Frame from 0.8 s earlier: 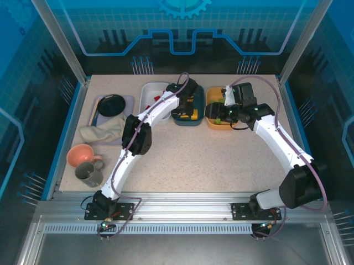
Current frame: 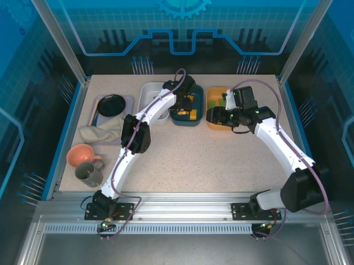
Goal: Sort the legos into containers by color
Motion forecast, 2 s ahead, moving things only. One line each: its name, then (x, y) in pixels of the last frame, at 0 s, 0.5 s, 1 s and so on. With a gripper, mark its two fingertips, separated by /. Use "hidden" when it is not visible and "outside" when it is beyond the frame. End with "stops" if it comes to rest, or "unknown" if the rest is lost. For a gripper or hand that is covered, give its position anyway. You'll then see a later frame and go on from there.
robot's left gripper: (176, 110)/(186, 110) (177, 107)/(190, 105) (141, 121)/(160, 113) (107, 143)/(127, 139) (112, 131)/(131, 129)
robot's right gripper: (207, 117)/(218, 119) (209, 117)/(219, 119) (218, 117)/(237, 117) (237, 138)/(258, 138) (231, 128)/(250, 127)

